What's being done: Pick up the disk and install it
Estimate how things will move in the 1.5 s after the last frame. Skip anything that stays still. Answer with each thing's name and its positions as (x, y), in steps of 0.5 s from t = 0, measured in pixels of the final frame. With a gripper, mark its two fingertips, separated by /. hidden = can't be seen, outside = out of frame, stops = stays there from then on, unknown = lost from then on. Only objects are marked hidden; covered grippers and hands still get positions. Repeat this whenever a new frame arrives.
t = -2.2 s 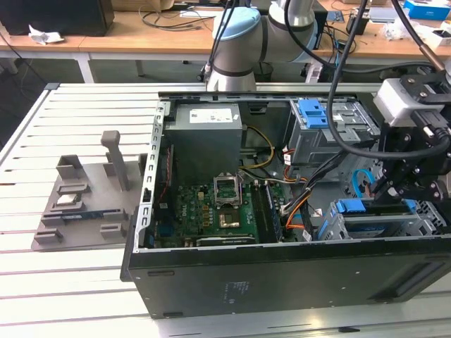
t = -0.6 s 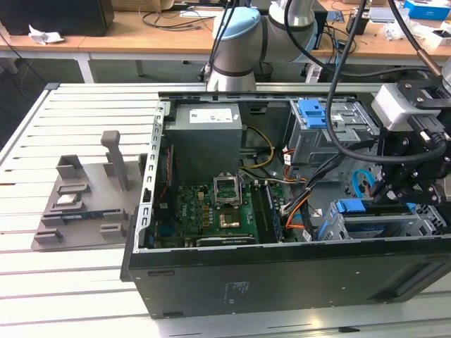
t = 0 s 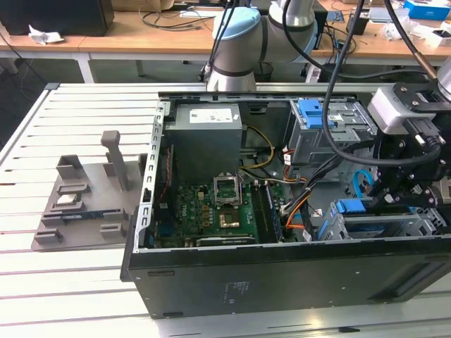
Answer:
gripper: (373, 195)/(377, 203) (378, 187)/(383, 195) (391, 172)/(391, 173) (395, 167)/(395, 167)

